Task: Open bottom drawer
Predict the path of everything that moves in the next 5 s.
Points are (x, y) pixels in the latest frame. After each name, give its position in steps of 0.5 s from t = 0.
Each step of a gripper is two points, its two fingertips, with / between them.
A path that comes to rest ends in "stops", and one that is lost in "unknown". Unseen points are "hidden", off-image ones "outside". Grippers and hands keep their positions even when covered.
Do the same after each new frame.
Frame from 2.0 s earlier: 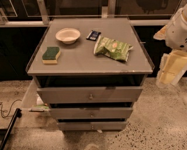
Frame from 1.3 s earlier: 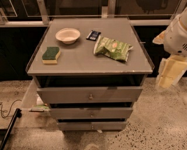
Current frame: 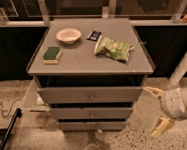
robot gripper: (144, 88)/(152, 136) (143, 88)/(153, 137) (140, 92)/(150, 138) (136, 98)/(143, 140) (132, 105)/(137, 142) (132, 107)/(135, 143) (131, 109)/(134, 144) (125, 113)/(128, 147) (119, 117)/(123, 149) (118, 118)/(121, 149) (116, 119)/(118, 149)

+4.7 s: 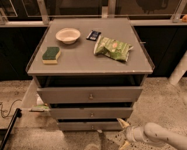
robot gripper: (117, 119)/(120, 149) (115, 119)/(117, 149) (114, 119)/(114, 148) (113, 119)/(113, 146) (113, 119)/(111, 144) (112, 119)/(111, 143) (112, 119)/(111, 143) (112, 119)/(111, 143) (112, 119)/(111, 141) (112, 119)/(111, 140) (112, 119)/(110, 139)

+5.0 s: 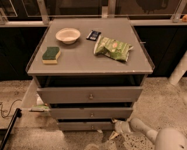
grey bottom drawer: (92, 125) (92, 125) (92, 125) (92, 126) (92, 127) (92, 128) (92, 128) stops
robot gripper: (112, 119)/(110, 139) (112, 119)/(109, 138) (112, 119)/(108, 136) (110, 120)/(107, 131) (107, 123)/(107, 131) (108, 124)/(108, 132) (108, 125)/(108, 133) (108, 126)/(108, 134) (109, 125)/(109, 137) (111, 122)/(110, 142) (111, 122)/(110, 141)

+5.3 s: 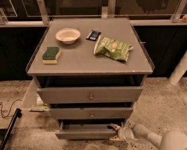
grey bottom drawer: (92, 129) (92, 131) (92, 132) (92, 131) (92, 132) (92, 132) (92, 132) (92, 133) (92, 134) (92, 134) (92, 135)
robot gripper: (110, 124)/(109, 139) (111, 129)/(110, 139) (111, 131)/(111, 140) (111, 131)/(111, 139) (112, 132)/(111, 140) (112, 131)/(111, 141) (112, 130)/(112, 143) (115, 128)/(114, 148) (116, 133)/(114, 146) (115, 137)/(114, 146) (115, 138)/(115, 147)

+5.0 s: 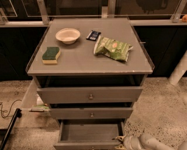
grey bottom drawer: (92, 135) (92, 136) (92, 137) (92, 137) (92, 137) (92, 137) (92, 138) stops
robot gripper: (115, 138)/(115, 147) (116, 140)/(115, 149) (116, 142)/(116, 149) (116, 141)/(115, 149) (116, 140)/(115, 149) (117, 139)/(116, 149) (116, 143)/(116, 149) (117, 144)/(116, 149) (117, 144)/(117, 149) (117, 144)/(117, 149) (118, 142)/(117, 149)

